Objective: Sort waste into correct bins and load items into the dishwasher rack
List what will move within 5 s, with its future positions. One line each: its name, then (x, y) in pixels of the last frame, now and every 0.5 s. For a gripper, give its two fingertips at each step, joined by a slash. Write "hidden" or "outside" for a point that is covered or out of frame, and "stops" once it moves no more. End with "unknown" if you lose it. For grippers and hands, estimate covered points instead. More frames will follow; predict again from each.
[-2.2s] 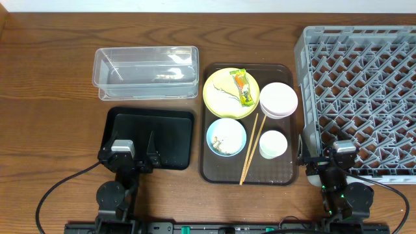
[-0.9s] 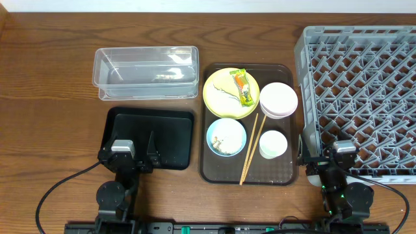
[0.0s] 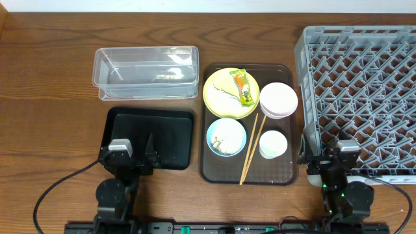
crumpled white napkin: (226, 100) (226, 100) (226, 100) (226, 100) hidden hidden hidden hidden (174, 81) stops
robot's left gripper: (118, 136)/(151, 134) (118, 130)/(152, 127) (135, 111)/(166, 109) (183, 71)/(213, 75) (218, 94)/(244, 96) (219, 102)/(236, 103) (225, 96)/(230, 97) (177, 70)/(191, 68) (206, 70)/(222, 70) (237, 93)/(251, 96) (246, 100)/(247, 100)
robot's right gripper: (304, 134)/(338, 132) (313, 120)/(348, 123) (314, 106)/(349, 110) stops

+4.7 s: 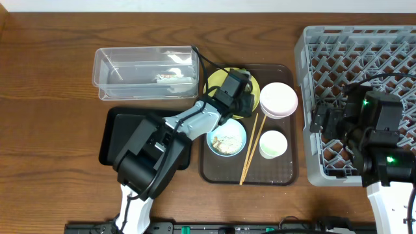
green and orange snack wrapper: (242, 87) (248, 87) (187, 51) hidden (161, 73) stops
light blue bowl: (226, 137) (226, 137) (226, 137) (226, 137) (226, 137) (226, 137) (225, 135) (209, 128) (178, 123) (170, 123) (169, 126)
rice and food scraps: (226, 140) (226, 140) (226, 140) (226, 140) (226, 140) hidden hidden hidden (172, 131) (156, 139) (160, 140)
robot's left gripper: (240, 99)/(253, 102) (242, 101)/(242, 101) (186, 68)/(187, 68) (167, 74)/(183, 71) (221, 115)/(236, 118) (243, 144)/(256, 150) (243, 144)/(244, 144) (222, 125)/(222, 125) (187, 120)/(188, 120) (172, 112)/(172, 112) (166, 111)/(166, 110)

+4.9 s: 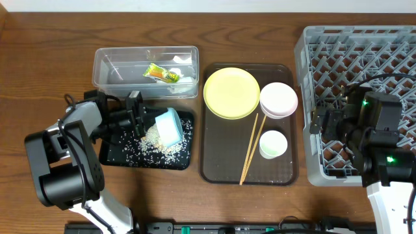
light blue bowl: (169, 127) (168, 124) (167, 122) (172, 117) (186, 109) (204, 98) (222, 88) (226, 90) stops
white cup: (273, 144) (273, 144) (273, 144) (273, 144) (273, 144) (273, 144) (273, 144) (273, 144) (263, 141) (251, 125) (236, 76)
wooden chopstick: (249, 149) (249, 149) (249, 149) (249, 149) (249, 149) (249, 149) (249, 149) (249, 149) (247, 147) (243, 145) (233, 141)
robot's left gripper: (167, 111)/(167, 111) (166, 111)/(166, 110) (165, 109)/(165, 108) (165, 104)/(165, 103) (213, 93)/(214, 93) (233, 90)/(234, 90) (234, 96)/(248, 102) (233, 113)/(252, 119) (247, 137)/(264, 146) (244, 125)/(244, 125) (227, 70)/(228, 70)
robot's right gripper: (312, 110)/(348, 114) (312, 110)/(348, 114) (312, 110)/(348, 114) (312, 110)/(348, 114) (312, 110)/(348, 114) (312, 110)/(348, 114) (312, 111)/(348, 114) (312, 111)/(348, 114) (312, 111)/(348, 114) (313, 105)/(349, 109) (284, 107)/(311, 100)

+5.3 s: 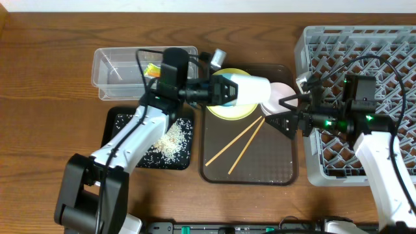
white cup: (250, 90) (257, 97) (265, 104) (286, 93) (345, 108) (364, 122) (368, 133) (373, 138) (373, 140) (369, 142) (369, 142)
robot's left gripper: (245, 89)/(245, 89) (263, 107)/(263, 107) (260, 106)/(264, 106) (208, 99)/(220, 99) (164, 103)/(178, 100) (160, 102)/(176, 99) stops
robot's right gripper: (267, 118)/(280, 103) (267, 117)/(268, 99) (267, 115)/(268, 100) (280, 100)/(293, 94) (345, 100)/(366, 106) (367, 125)/(386, 135) (368, 125)/(385, 135) (372, 125)/(389, 137) (371, 127)/(389, 139) (367, 124)/(389, 139) (349, 112)/(352, 113)

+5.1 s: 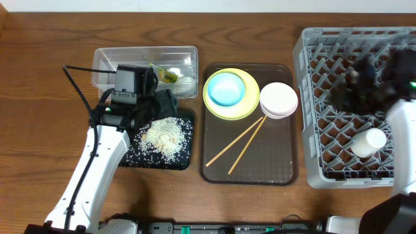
pale pink bowl: (279, 100) (279, 100) (278, 99) (276, 98) (307, 63) (337, 27) hidden (345, 46) (347, 47) (350, 48) (337, 52)
robot's left gripper: (160, 104)/(176, 100) (151, 113)/(168, 110) stops
robot's right gripper: (332, 101)/(336, 102) (285, 86)/(299, 85) (288, 97)/(297, 97) (294, 100)/(294, 100) (327, 53)/(327, 53) (367, 25)/(367, 25) (363, 38)/(363, 38) (355, 45)/(355, 45) (363, 41)/(363, 41) (358, 50)/(358, 50) (342, 62)/(343, 62)

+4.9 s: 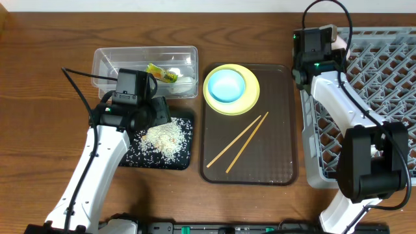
light blue bowl: (226, 86) (226, 86) (226, 86) (227, 87) hidden hidden (398, 55) (382, 58) (364, 60) (358, 61) (358, 61)
pale pink bowl: (337, 52) hidden (320, 70) stops
robot's right gripper: (344, 59)/(344, 59) (304, 67)/(319, 63) (252, 71)/(266, 69) (241, 88)/(243, 88) (275, 56)/(275, 56) (387, 31)/(387, 31) (408, 48)/(408, 48) (389, 57)/(394, 57) (355, 61)/(366, 60) (344, 90)/(344, 90) (347, 136)/(347, 136)

